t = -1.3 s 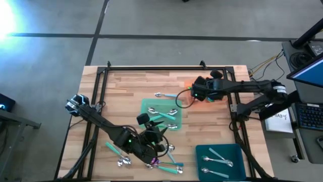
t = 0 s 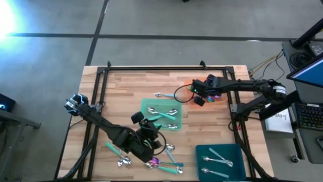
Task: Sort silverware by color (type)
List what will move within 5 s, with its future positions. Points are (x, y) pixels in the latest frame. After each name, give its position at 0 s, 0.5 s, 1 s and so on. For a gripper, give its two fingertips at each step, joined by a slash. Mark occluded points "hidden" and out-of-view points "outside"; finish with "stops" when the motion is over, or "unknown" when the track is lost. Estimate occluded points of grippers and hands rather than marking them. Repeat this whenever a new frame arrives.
silver spoon with mint green handle: (159, 145) (159, 145) (159, 145) (159, 145) (159, 145) (159, 145) (159, 145) (159, 145) (159, 141) (158, 136) (158, 127)
robot's left gripper: (158, 119)/(161, 124) (149, 133)/(152, 138) (144, 137)/(146, 143) (148, 143)/(149, 148) (150, 141)/(150, 145) (153, 141)/(153, 145) (153, 140)/(153, 144) (155, 139)/(155, 143) (155, 138)/(155, 142) (151, 140)/(152, 141) (154, 126)/(155, 127)
robot's right gripper: (201, 91)/(202, 89) (200, 87)/(203, 82) (191, 89)/(193, 84) (188, 110)/(189, 105) (189, 115)/(190, 110) stops

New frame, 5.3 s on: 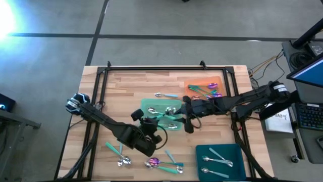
silver spoon with mint green handle: (160, 117) (161, 116) (161, 116) (164, 114) (166, 113) (166, 114) (171, 110) (171, 109) (165, 114) (161, 114) (158, 111)
robot's left gripper: (157, 117)/(158, 119) (160, 113)/(161, 114) (161, 113)/(163, 114) (163, 111)/(165, 113) (168, 113)/(170, 114) (167, 110)/(169, 112) (167, 112)/(171, 115) (161, 116)/(165, 120) (155, 132)/(158, 137) (141, 143)/(143, 148) (129, 147)/(132, 151)
robot's right gripper: (174, 119)/(174, 114) (168, 119)/(167, 113) (167, 116)/(166, 110) (166, 115)/(166, 109) (166, 113)/(166, 107) (166, 111)/(166, 110) (167, 107)/(167, 106) (168, 105)/(168, 104) (167, 114)/(167, 114) (168, 119)/(169, 116) (169, 117)/(170, 112)

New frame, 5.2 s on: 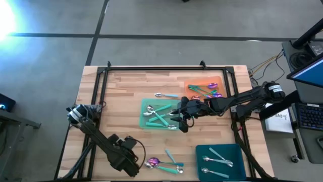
small spoon with light blue handle: hidden hidden (121, 151) (121, 150) hidden hidden (147, 137) (148, 136) (150, 135) stops
robot's left gripper: (123, 145)/(126, 148) (116, 145)/(119, 148) (117, 146)/(121, 149) (120, 147)/(123, 150) (122, 148)/(124, 150) (128, 146)/(129, 146) (147, 135)/(147, 135) (152, 130)/(152, 130) stops
robot's right gripper: (171, 118)/(171, 114) (171, 119)/(172, 114) (171, 119)/(172, 114) (171, 119)/(172, 114) (171, 119)/(172, 115) (171, 119)/(172, 115) (171, 119)/(172, 115) (167, 130)/(166, 125) (161, 132)/(160, 127) (153, 132)/(152, 128) (151, 133)/(150, 129)

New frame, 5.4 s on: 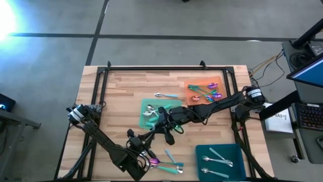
small spoon with light blue handle: (151, 134) (157, 129) hidden hidden hidden hidden (212, 160) stops
robot's left gripper: (154, 131)/(155, 132) (156, 133)/(158, 136) (155, 132)/(158, 135) (152, 130)/(155, 132) (151, 126)/(154, 129) (146, 142)/(148, 145) (138, 148)/(140, 151) (135, 152)/(137, 155) stops
robot's right gripper: (151, 131)/(151, 130) (161, 125)/(161, 124) (190, 138)/(190, 137) (208, 153)/(208, 152) (214, 155)/(215, 152) (214, 158)/(215, 152) (193, 157)/(192, 152) (175, 163)/(175, 158) (170, 163)/(170, 158) (168, 164)/(167, 160) (169, 160)/(169, 159)

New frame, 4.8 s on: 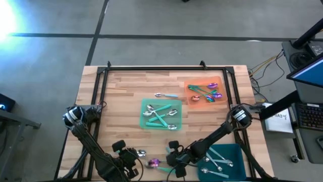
iridescent purple spoon with teal handle: (166, 162) (162, 153) (160, 135) (154, 138) (154, 143) (152, 134) (156, 110) (180, 90) (199, 81) (203, 87) (204, 90)
silver spoon with mint green handle: (161, 168) (161, 175) stops
robot's left gripper: (134, 153)/(136, 156) (138, 149)/(140, 153) (144, 144)/(147, 147) (148, 139)/(151, 142) (149, 138)/(152, 141) (152, 139)/(155, 143) (151, 134)/(153, 137) (149, 130)/(152, 133) (149, 130)/(152, 133) (149, 127)/(152, 130) (140, 133)/(143, 136)
robot's right gripper: (169, 161)/(169, 160) (164, 154)/(164, 153) (164, 132)/(164, 132) (157, 135)/(157, 134) (155, 142)/(155, 142) (156, 134)/(156, 134) (159, 110)/(159, 110) (185, 86)/(185, 85) (203, 84)/(203, 84) (209, 91)/(210, 89) (202, 88)/(203, 86)

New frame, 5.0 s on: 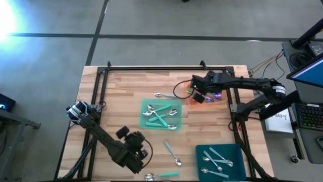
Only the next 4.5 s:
silver spoon with mint green handle: hidden (130, 152) (130, 152) (131, 150) (137, 144) (146, 131) (153, 123) (158, 119) (161, 117) (161, 117)
robot's left gripper: (139, 135)/(141, 138) (130, 148)/(131, 151) (129, 149)/(129, 152) (129, 150)/(129, 153) (133, 149)/(134, 150) (148, 133)/(148, 134) (157, 119)/(158, 120) (161, 117)/(162, 118) (161, 115)/(162, 116) (160, 114)/(161, 114)
robot's right gripper: (201, 88)/(202, 86) (198, 95)/(199, 92) (196, 96)/(197, 93) (196, 96)/(197, 93) (195, 97)/(197, 94) (176, 112)/(176, 109) (167, 119)/(166, 115) (162, 118)/(161, 116) stops

